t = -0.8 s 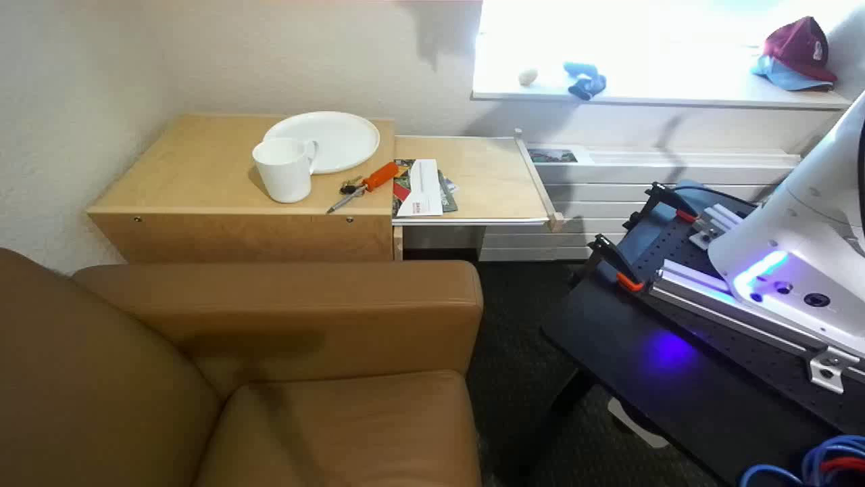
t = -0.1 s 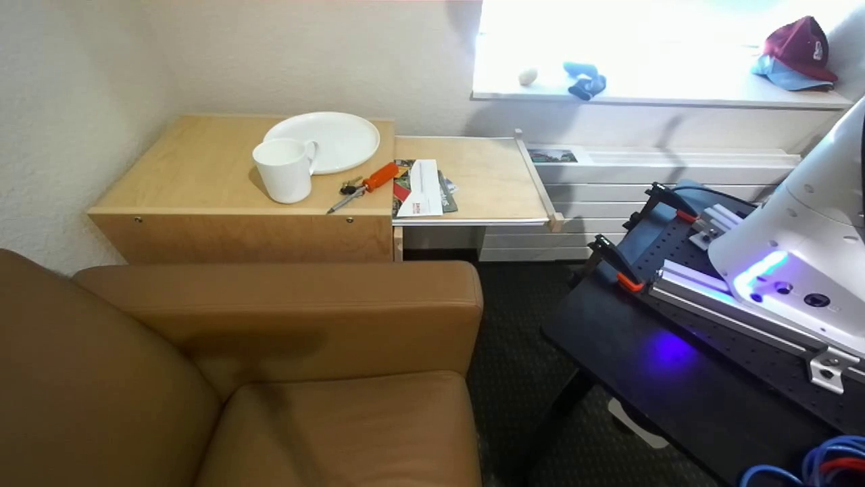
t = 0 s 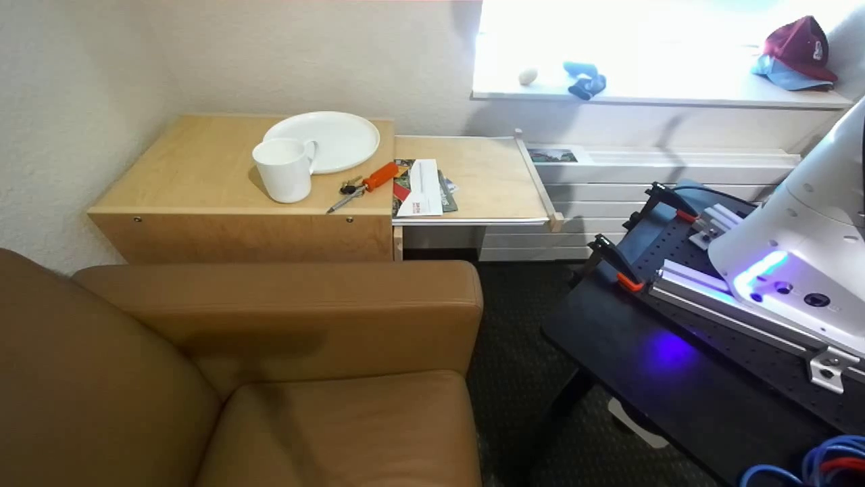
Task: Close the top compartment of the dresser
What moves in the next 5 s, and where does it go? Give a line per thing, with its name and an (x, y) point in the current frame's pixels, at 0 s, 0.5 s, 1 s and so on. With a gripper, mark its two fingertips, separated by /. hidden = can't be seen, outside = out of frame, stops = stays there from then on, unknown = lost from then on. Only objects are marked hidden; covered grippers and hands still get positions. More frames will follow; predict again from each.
light wooden drawer: (468, 180) (468, 180) (468, 180) (468, 180) (468, 180) (468, 180) (468, 180) (468, 180) (459, 180) (436, 180) (405, 180)
gripper: outside outside (682, 23)/(641, 45) (680, 85)/(641, 104) (666, 94)/(626, 111) (629, 142)/(591, 155) (607, 156)/(571, 170) (597, 164)/(561, 174) (573, 177)/(539, 177) (549, 191)/(514, 189) (525, 199)/(490, 201)

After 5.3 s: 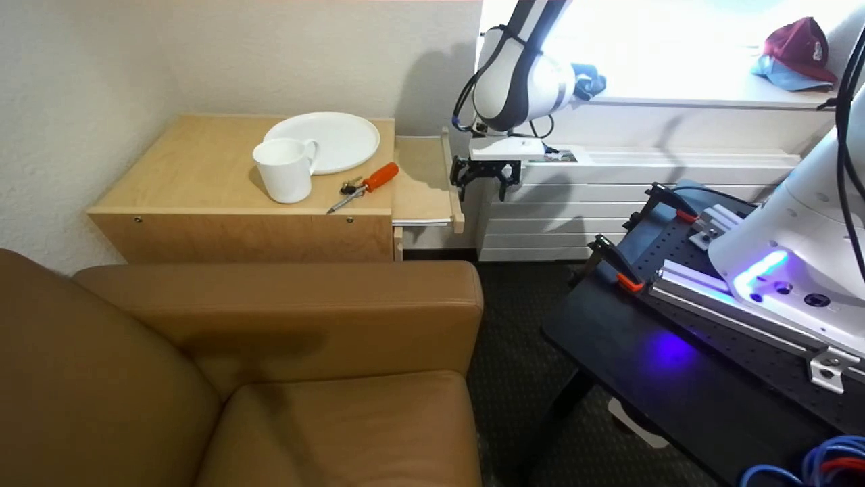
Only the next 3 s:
light wooden drawer: (383, 180) (375, 180) (367, 180) (358, 180) (343, 180) (330, 180) (330, 180)
gripper: (500, 198)/(464, 200) (480, 193)/(444, 193) (487, 194)/(451, 195) (480, 205)/(446, 206) (460, 209)/(425, 207) (447, 218)/(411, 218) (482, 178)/(447, 180)

